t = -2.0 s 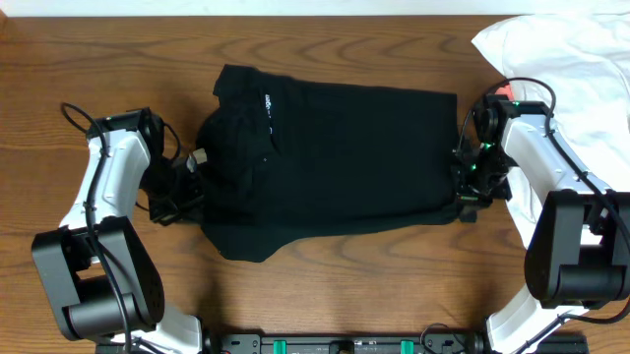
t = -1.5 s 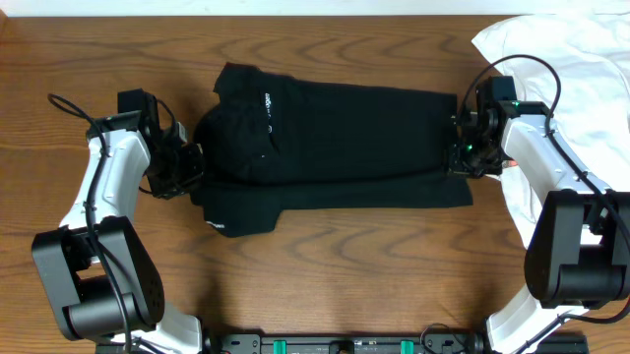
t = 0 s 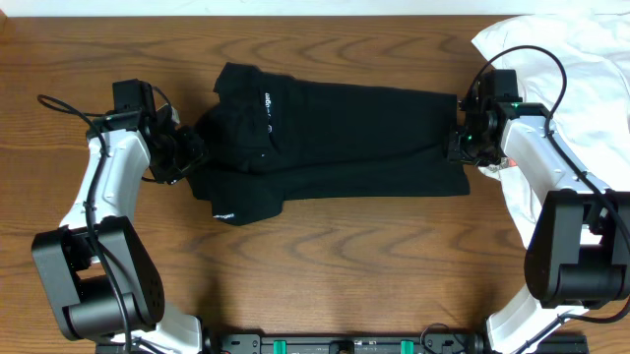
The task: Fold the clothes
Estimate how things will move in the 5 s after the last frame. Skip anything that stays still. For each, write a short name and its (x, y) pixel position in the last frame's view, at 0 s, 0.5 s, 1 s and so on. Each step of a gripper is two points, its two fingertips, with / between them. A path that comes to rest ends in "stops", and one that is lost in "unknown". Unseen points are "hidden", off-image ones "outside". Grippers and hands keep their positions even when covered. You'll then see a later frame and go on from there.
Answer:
robot's left gripper: (193, 164)/(212, 153) (188, 165)/(208, 153) (194, 196)/(215, 182) (209, 209)/(230, 197) (233, 191)/(234, 191) (229, 126)/(229, 126) (224, 101)/(225, 100) (232, 112)/(238, 110) (263, 159)/(264, 159) (254, 173)/(272, 166) (254, 164)/(272, 157)
robot's right gripper: (447, 152)/(461, 155) (448, 152)/(457, 153) (445, 166)/(448, 167) stops

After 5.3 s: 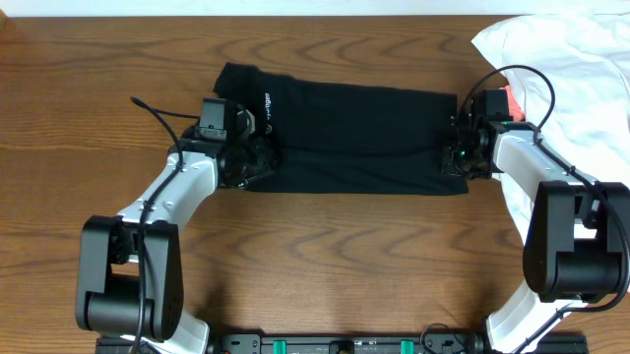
robot's left gripper: (262, 164)/(280, 158) (264, 159)/(276, 156) (268, 149)/(269, 149) (265, 93)/(266, 92) (265, 115)/(268, 115) (258, 160)/(261, 159) (249, 167)/(254, 166) (242, 166)/(261, 162) (242, 167)/(261, 162) (240, 168)/(259, 164) (240, 163)/(260, 158)
robot's right gripper: (445, 168)/(448, 169) (445, 169)/(448, 170) (445, 170)/(448, 170) (445, 170)/(448, 171) (444, 169)/(447, 170) (445, 127)/(453, 128) (393, 161)/(399, 160) (381, 171)/(387, 170) (386, 151)/(393, 150) (402, 168)/(411, 168) (403, 169)/(412, 169)

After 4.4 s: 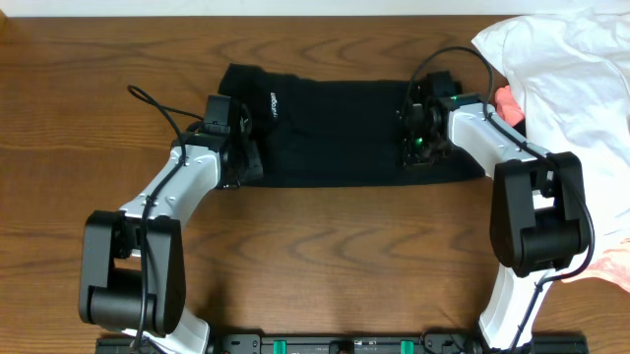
black t-shirt: (339, 131) (340, 131) (341, 132) (340, 131) (337, 129) (334, 132) (328, 136) (323, 145) (319, 157) (317, 168) (316, 174)
robot's left gripper: (240, 168)/(259, 164) (240, 167)/(259, 162) (247, 166)/(255, 164) (237, 169)/(239, 169) (232, 171)/(234, 170) (231, 171)/(233, 170) (225, 172)/(230, 170) (220, 185)/(227, 182) (218, 207)/(226, 203) (218, 221)/(226, 217) (207, 200)/(220, 195)
robot's right gripper: (401, 166)/(410, 165) (403, 169)/(412, 169) (403, 170)/(412, 169) (403, 163)/(413, 164) (411, 160)/(423, 163) (410, 158)/(426, 161) (403, 152)/(420, 153) (408, 162)/(428, 162) (412, 186)/(430, 186) (413, 195)/(432, 197) (418, 171)/(442, 172)

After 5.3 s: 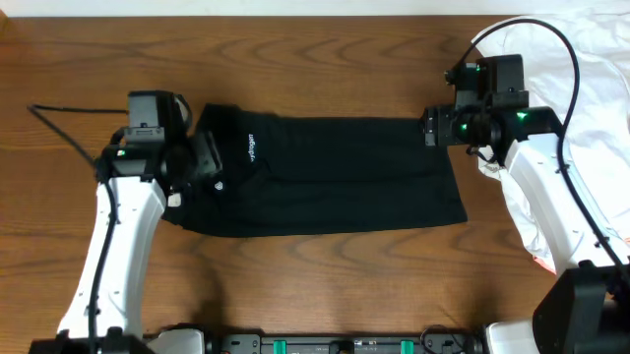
robot's left gripper: (184, 158)/(216, 148) (176, 113)/(208, 101) (195, 119)/(223, 108) (208, 122)/(213, 121) (206, 111)/(207, 110) (198, 95)/(199, 95) (198, 96)/(199, 95) (198, 96)/(199, 96) (198, 96)/(199, 96) (198, 96)/(199, 96) (201, 116)/(202, 116)
robot's right gripper: (421, 123)/(456, 121) (452, 79)/(491, 81) (445, 91)/(482, 94) (447, 94)/(479, 96) (447, 95)/(479, 97) (436, 105)/(468, 108) (424, 106)/(453, 109) (420, 111)/(448, 114) (425, 119)/(437, 121) (430, 124)/(430, 124) (441, 118)/(441, 118)

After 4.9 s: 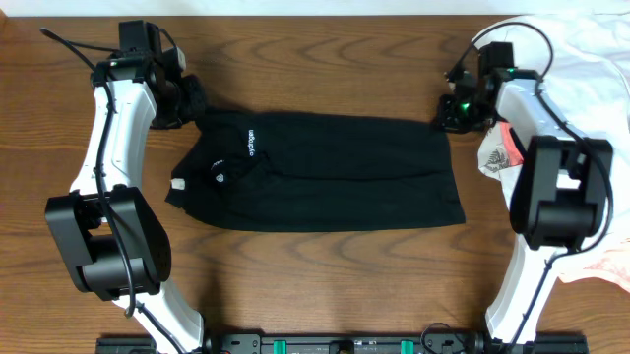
black t-shirt: (314, 172) (318, 175) (318, 181) (318, 178) (318, 178) (318, 178) (318, 178) (318, 176) (319, 180) (317, 187) (314, 194)
robot's left gripper: (200, 109)/(201, 109) (203, 134)/(204, 134) (204, 144)/(205, 144) (204, 142)/(205, 141) (204, 140)/(204, 140) (204, 140)/(204, 140) (204, 140)/(204, 140) (206, 143)/(207, 142) (226, 155)/(227, 154) (200, 173)/(201, 172) (188, 171)/(189, 170)
robot's right gripper: (436, 123)/(436, 123) (446, 128)/(446, 128) (452, 141)/(453, 141) (448, 105)/(459, 106) (435, 119)/(456, 121) (433, 120)/(452, 123) (437, 132)/(437, 132) (434, 126)/(434, 126) (441, 131)/(442, 132) (459, 162)/(468, 164) (463, 156)/(485, 157)

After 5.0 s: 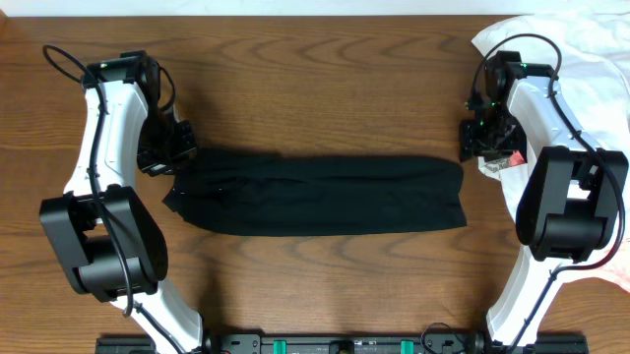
black t-shirt: (314, 194) (314, 194) (314, 194) (314, 194) (315, 191) (318, 186) (320, 181) stops
robot's left gripper: (188, 171)/(189, 170) (188, 170)/(189, 170) (187, 170)/(188, 169) (187, 170)/(188, 169) (187, 168)/(188, 167) (193, 142)/(194, 141) (196, 140)/(197, 140) (196, 142)/(197, 141) (196, 142)/(197, 141) (196, 142)/(197, 141) (202, 145)/(203, 145)
robot's right gripper: (463, 156)/(485, 157) (427, 143)/(455, 144) (431, 156)/(457, 156) (430, 163)/(441, 163) (438, 157)/(438, 157) (441, 123)/(441, 123) (435, 118)/(437, 118) (437, 108)/(448, 107) (435, 116)/(450, 115) (437, 121)/(439, 121) (438, 127)/(438, 127)

